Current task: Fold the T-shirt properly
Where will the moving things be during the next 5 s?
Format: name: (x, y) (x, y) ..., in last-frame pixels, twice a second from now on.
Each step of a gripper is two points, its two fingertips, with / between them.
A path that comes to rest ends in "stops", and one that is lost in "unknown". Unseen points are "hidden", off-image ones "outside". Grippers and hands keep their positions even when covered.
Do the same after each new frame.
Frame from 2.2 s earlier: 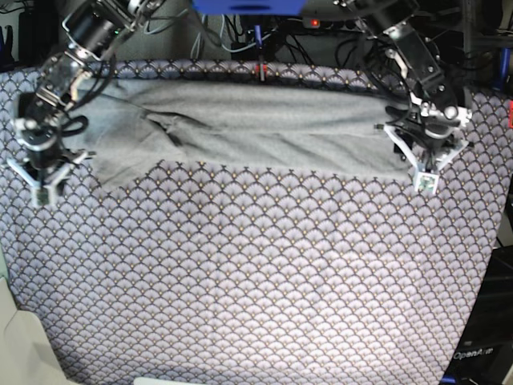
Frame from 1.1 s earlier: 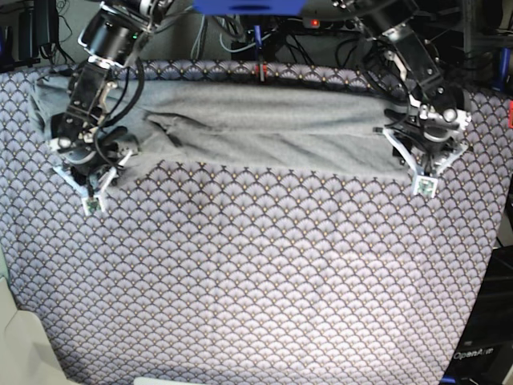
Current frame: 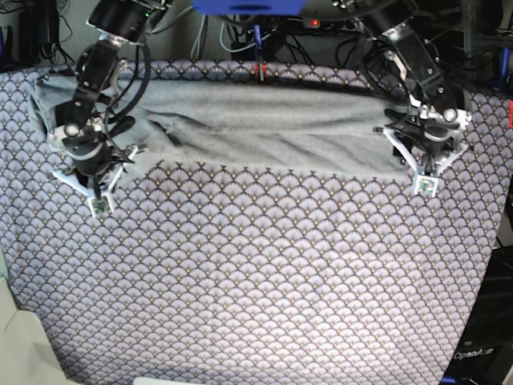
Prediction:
robot's left gripper: (419, 164)/(402, 161) (419, 164)/(402, 160) (424, 159)/(408, 156) (424, 159)/(408, 156) (424, 159)/(408, 156) (424, 159)/(408, 156) (424, 158)/(408, 156) (424, 159)/(408, 156) (425, 157)/(408, 154) (432, 158)/(415, 155) (432, 159)/(415, 156)
robot's right gripper: (113, 189)/(111, 190) (107, 182)/(105, 182) (87, 189)/(86, 189) (89, 180)/(88, 181) (91, 175)/(90, 176) (96, 176)/(85, 179) (113, 174)/(100, 177) (102, 178)/(89, 181) (115, 176)/(103, 178) (116, 178)/(107, 180) (103, 178)/(101, 179)

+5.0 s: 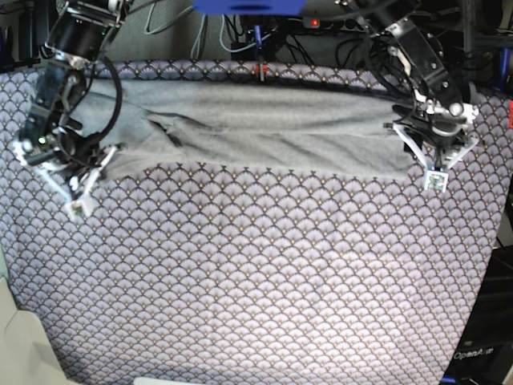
robot's left gripper: (432, 159)/(415, 156) (431, 159)/(415, 156) (431, 159)/(415, 157) (431, 159)/(415, 156) (427, 154)/(410, 151) (425, 153)/(409, 150) stops
robot's right gripper: (103, 178)/(101, 179) (100, 161)/(98, 162) (119, 124)/(118, 125) (120, 104)/(118, 104) (121, 104)/(112, 106) (115, 108)/(97, 114) (111, 115)/(93, 121) (104, 123)/(86, 128) (112, 107)/(93, 115) (114, 110)/(96, 119) (113, 114)/(95, 124)

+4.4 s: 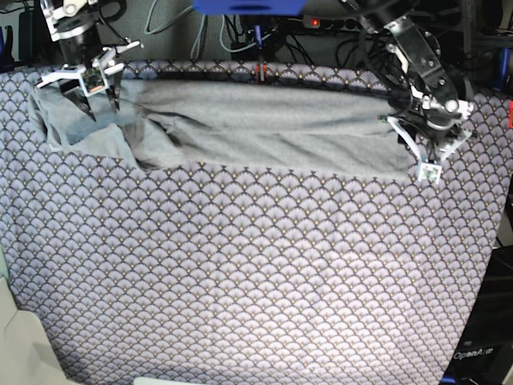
robot's right gripper: (117, 109)/(99, 117) (117, 113)/(99, 123) (120, 104)/(103, 115) (125, 113)/(109, 124) (130, 117)/(113, 128) (130, 121)/(114, 132) (130, 120)/(114, 131) (124, 128)/(122, 129) (115, 116)/(114, 117) (115, 92)/(114, 93) (96, 91)/(95, 92)

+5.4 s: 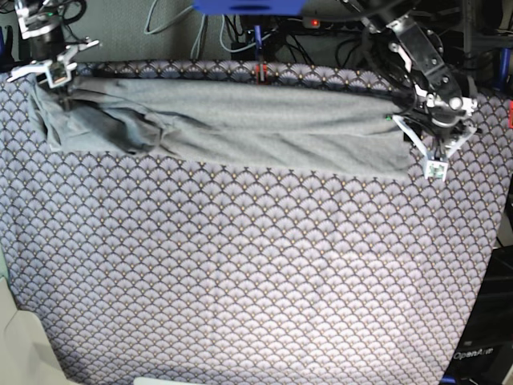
robot's left gripper: (430, 147)/(413, 144) (430, 148)/(413, 145) (429, 148)/(413, 145) (434, 148)/(417, 145) (454, 160)/(423, 156) (466, 142)/(436, 141) (464, 138)/(435, 136) (463, 142)/(433, 140) (463, 150)/(434, 148) (449, 151)/(420, 149) (451, 153)/(422, 152)
robot's right gripper: (66, 108)/(65, 108) (52, 110)/(50, 111) (58, 99)/(56, 100) (64, 99)/(48, 106) (13, 134)/outside (23, 145)/(6, 141) (14, 164)/outside outside (45, 120)/(25, 119) (68, 115)/(54, 113) (74, 119)/(61, 118)

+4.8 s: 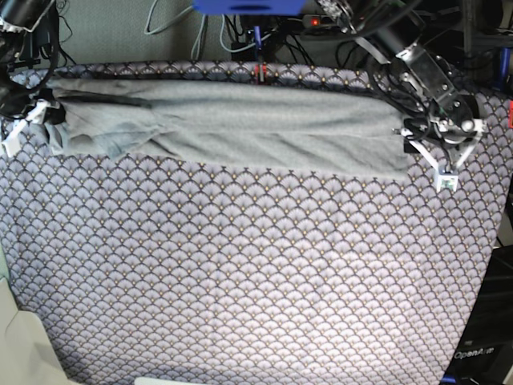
robot's left gripper: (442, 148)/(413, 147) (474, 148)/(444, 148) (446, 173)/(420, 174) (403, 156)/(383, 160) (409, 144)/(401, 146) (402, 146)/(400, 146) (364, 157)/(363, 157) (348, 170)/(347, 170) (373, 157)/(371, 156) (411, 150)/(407, 150) (422, 144)/(391, 143)
robot's right gripper: (69, 115)/(56, 114) (80, 122)/(67, 122) (85, 126)/(72, 126) (87, 126)/(74, 126) (91, 128)/(78, 128) (91, 128)/(78, 128) (92, 128)/(79, 128) (93, 128)/(80, 128) (93, 128)/(80, 128) (99, 129)/(85, 130) (100, 129)/(86, 130)

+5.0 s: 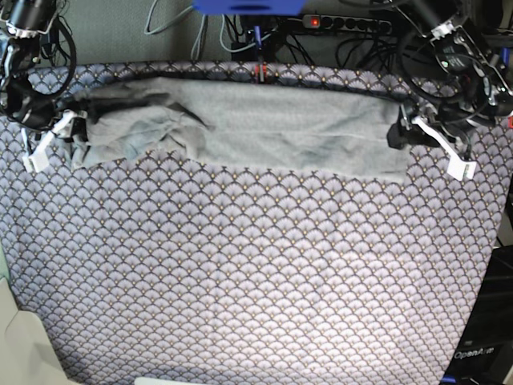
grey T-shirt: (236, 127) (235, 127) (234, 126) (232, 125) (231, 132) (197, 128) (189, 126) (181, 125) stops
robot's left gripper: (422, 144)/(391, 143) (406, 136)/(378, 138) (376, 142)/(348, 143) (367, 134)/(363, 134) (342, 175)/(337, 174) (260, 170)/(255, 168) (212, 159)/(208, 157) (199, 158)/(195, 155) (197, 148)/(176, 134) (275, 194)/(250, 189) (255, 164)/(255, 164)

